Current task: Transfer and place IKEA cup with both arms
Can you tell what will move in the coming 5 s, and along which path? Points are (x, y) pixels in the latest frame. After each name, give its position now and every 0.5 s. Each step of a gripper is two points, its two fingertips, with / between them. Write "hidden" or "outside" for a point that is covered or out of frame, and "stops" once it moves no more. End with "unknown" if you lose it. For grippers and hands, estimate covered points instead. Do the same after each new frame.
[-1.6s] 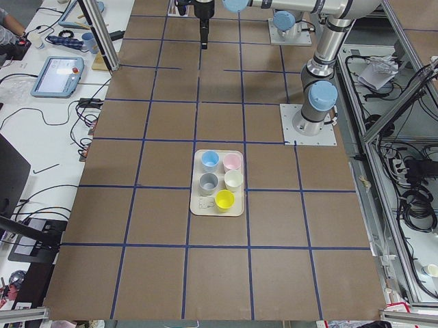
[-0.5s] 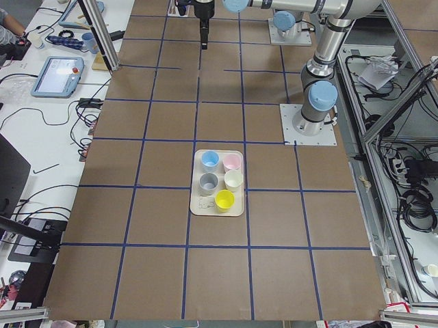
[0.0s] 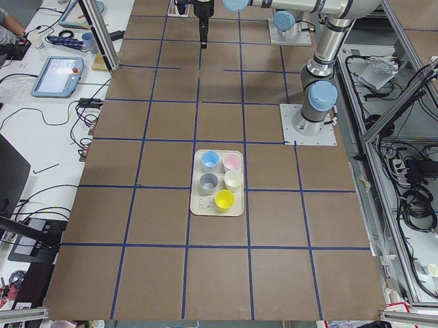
robot's left gripper: (204, 49)/(204, 35) (203, 47)/(203, 33) (203, 43)/(203, 28) (204, 43)/(204, 27) (205, 36)/(204, 13) (208, 15)/outside outside outside outside outside outside

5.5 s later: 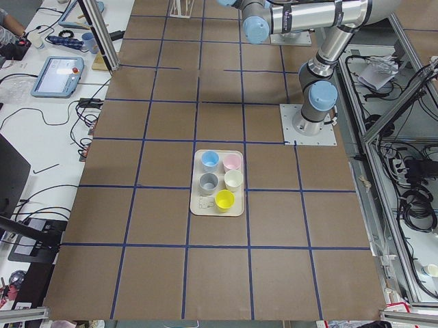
light blue cup: hidden hidden hidden hidden hidden hidden (194, 17) (201, 63) (208, 108) (204, 147) (198, 185)
robot's left gripper: outside outside outside outside outside outside (195, 9)/(195, 8) (201, 61)/(201, 61) (208, 102)/(208, 101) (212, 145)/(212, 145) (202, 179)/(202, 179)

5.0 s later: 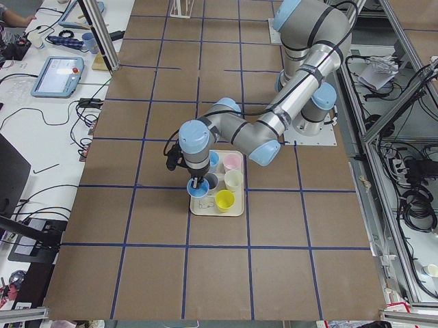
light blue cup: (198, 189) (197, 195) (197, 199) (199, 200) stops
robot's left gripper: (201, 181)/(201, 181) (198, 192)/(198, 191) (200, 191)/(200, 191) (201, 193)/(201, 192) (201, 194)/(201, 193) (200, 198)/(200, 189) (195, 171)/(195, 160) (189, 105)/(190, 92) (200, 67)/(199, 53) (201, 51)/(201, 37) (199, 49)/(200, 36)

